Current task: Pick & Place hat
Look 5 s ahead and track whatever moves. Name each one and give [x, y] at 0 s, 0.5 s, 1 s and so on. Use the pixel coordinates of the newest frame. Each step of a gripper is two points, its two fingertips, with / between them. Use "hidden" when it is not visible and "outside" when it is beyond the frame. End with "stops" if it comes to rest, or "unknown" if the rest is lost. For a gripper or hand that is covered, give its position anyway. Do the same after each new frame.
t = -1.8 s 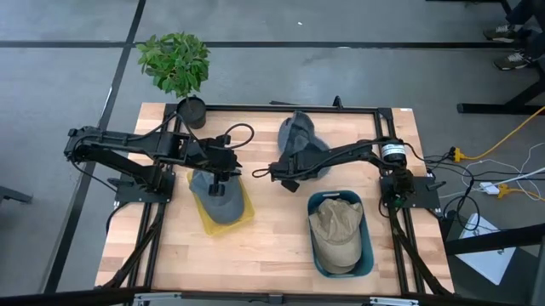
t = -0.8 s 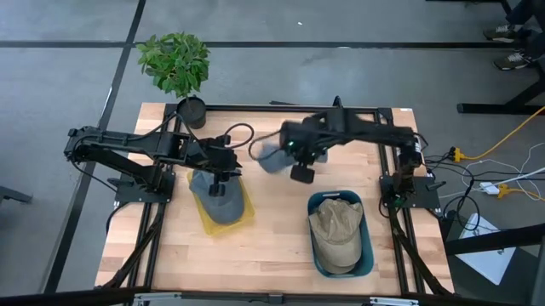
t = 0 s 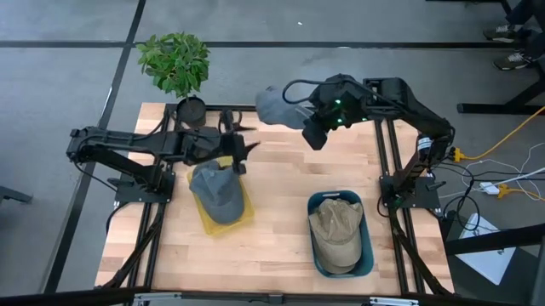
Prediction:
grey-blue baseball cap: [284, 109] [282, 108] [280, 111] [280, 120] [275, 145] [263, 173] [252, 182] [242, 190] [231, 199] [225, 203] [224, 202]
robot's left gripper: [258, 131]/[260, 143] [259, 109]/[265, 128] [264, 107]/[270, 124] [270, 128]/[270, 129] [261, 156]/[261, 156] [250, 174]/[250, 174] [252, 167]/[251, 167] [248, 177]/[248, 177] [221, 205]/[221, 205] [219, 207]/[219, 207] [217, 203]/[217, 203]
robot's right gripper: [305, 122]/[305, 121] [299, 122]/[300, 121] [298, 124]/[298, 123] [298, 127]/[299, 126] [302, 141]/[303, 138] [294, 164]/[296, 152] [276, 177]/[276, 163] [288, 175]/[290, 162] [308, 177]/[310, 165] stops

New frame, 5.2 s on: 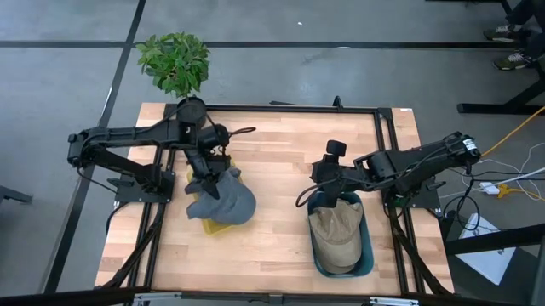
grey-blue baseball cap: [224, 201] [221, 190] [216, 194] [216, 198] [215, 201] [221, 201] [222, 200] [220, 195] stops
robot's left gripper: [219, 199]/[219, 199] [217, 192]/[217, 192] [210, 198]/[210, 198] [211, 206]/[211, 206] [201, 207]/[201, 207] [215, 203]/[215, 203] [217, 194]/[217, 195] [210, 183]/[210, 183] [202, 185]/[202, 185] [206, 186]/[206, 186] [218, 182]/[217, 183]

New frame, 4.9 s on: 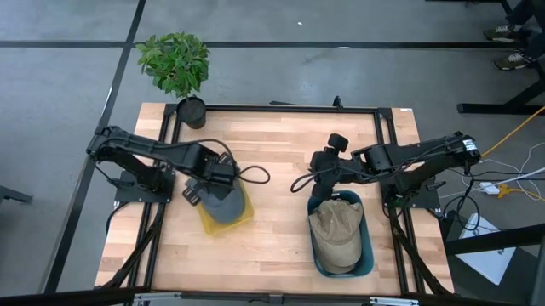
robot's left gripper: [216, 184]/[216, 184] [219, 179]/[216, 185] [218, 179]/[215, 192] [225, 178]/[221, 192] [226, 171]/[220, 187] [219, 169]/[213, 185] [217, 164]/[212, 180] [212, 164]/[208, 179] [204, 161]/[199, 176] [206, 163]/[204, 177] [209, 165]/[208, 178]
robot's right gripper: [309, 169]/[312, 157] [315, 172]/[317, 160] [321, 181]/[322, 169] [330, 186]/[331, 175] [325, 197]/[323, 185] [336, 192]/[333, 180] [330, 175]/[330, 164] [334, 168]/[336, 159] [334, 167]/[337, 158] [334, 164]/[337, 155] [336, 155]/[340, 146]

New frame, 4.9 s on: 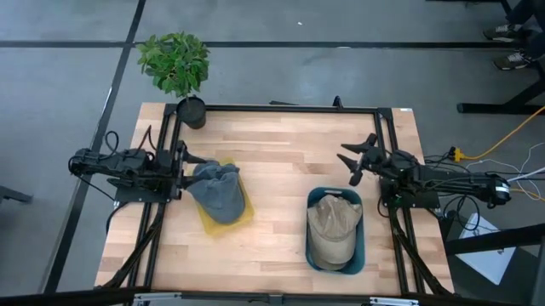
robot's left gripper: [208, 163]/[207, 177] [209, 165]/[207, 180] [211, 156]/[212, 170] [209, 135]/[214, 146] [206, 132]/[212, 142] stops
robot's right gripper: [336, 156]/[340, 147] [336, 157]/[340, 148] [336, 157]/[340, 148] [336, 158]/[340, 150] [338, 153]/[344, 145] [342, 148]/[348, 141] [337, 158]/[341, 149] [334, 175]/[335, 165] stops

